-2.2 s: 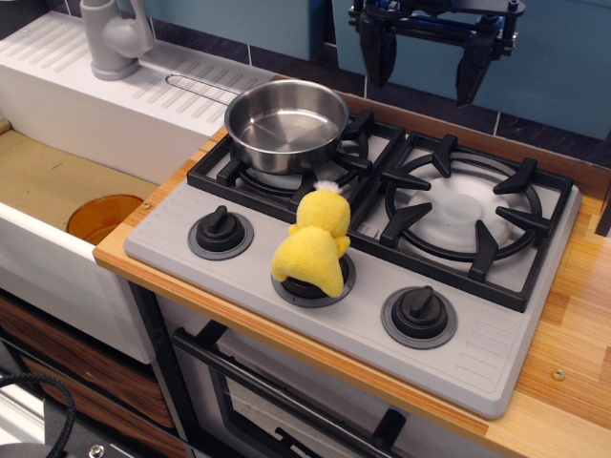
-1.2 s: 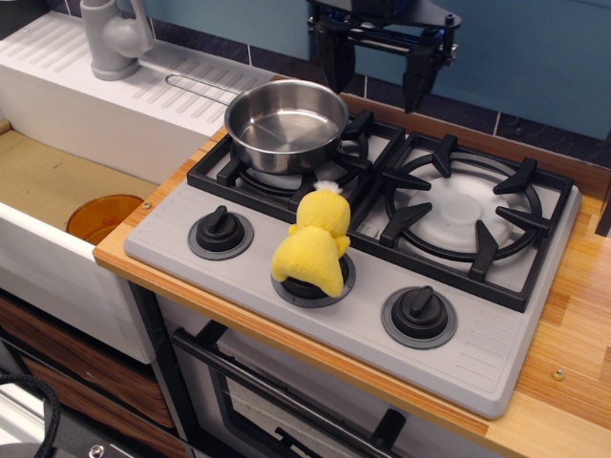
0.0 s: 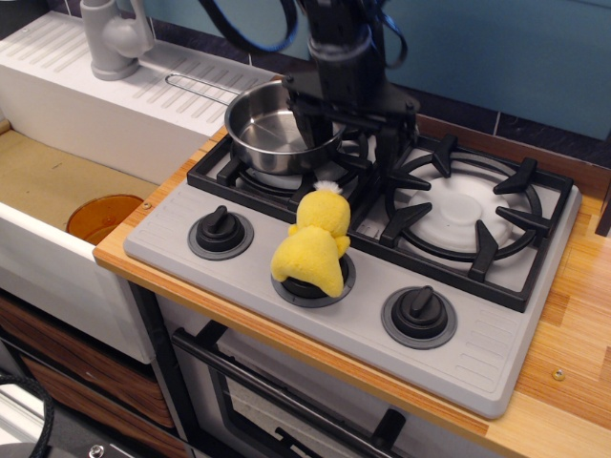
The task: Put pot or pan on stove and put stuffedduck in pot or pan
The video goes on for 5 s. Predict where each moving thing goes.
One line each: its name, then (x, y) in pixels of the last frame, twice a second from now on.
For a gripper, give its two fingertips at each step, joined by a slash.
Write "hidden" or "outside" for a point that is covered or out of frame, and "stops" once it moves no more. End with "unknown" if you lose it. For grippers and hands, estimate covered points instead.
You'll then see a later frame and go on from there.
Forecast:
steel saucepan with wire handle: (284, 126) (304, 135) (335, 143) (384, 151) (432, 159) (478, 167) (483, 180) (481, 195) (479, 204) stops
yellow stuffed duck: (314, 241) (314, 241) (322, 248) (341, 264) (360, 279) (375, 292) stops
black robot gripper: (318, 151)/(385, 174) (345, 165)/(384, 178) (384, 175)/(405, 183) (438, 178)/(459, 186) (492, 181)/(513, 190) (541, 186)/(562, 195) (532, 197)/(572, 211) (513, 209)/(577, 227) (493, 207)/(580, 231) (460, 176)/(554, 201) (421, 176)/(510, 201)

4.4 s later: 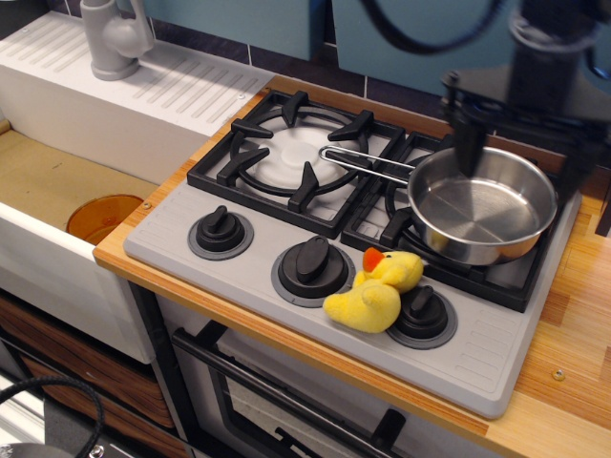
yellow stuffed duck: (375, 292) (375, 292) (375, 292) (375, 292) (375, 292) (376, 292) (379, 291) (378, 295) (373, 304) (384, 273) (417, 229)
black robot gripper: (468, 177)/(563, 201) (428, 176)/(519, 201) (383, 189)/(470, 215) (380, 224)/(472, 254) (364, 250)/(453, 282) (353, 268)/(433, 302) (355, 275)/(422, 311) (365, 281)/(412, 307) (373, 293)/(398, 301) (386, 257)/(408, 263) (420, 212)/(442, 219)

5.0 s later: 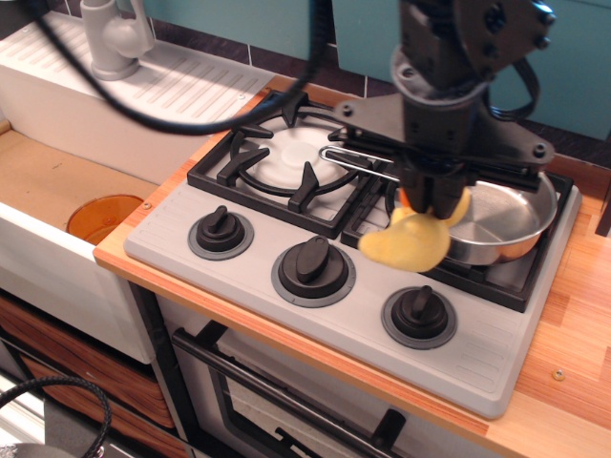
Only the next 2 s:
steel saucepan with wire handle: (479, 204) (482, 193) (484, 186) stops
yellow stuffed duck: (417, 229) (463, 216) (491, 207) (468, 182) (458, 174)
black robot gripper: (420, 212)/(442, 219) (468, 205)/(490, 210) (499, 199)/(520, 204) (460, 149)/(517, 162) (451, 117)/(544, 136)

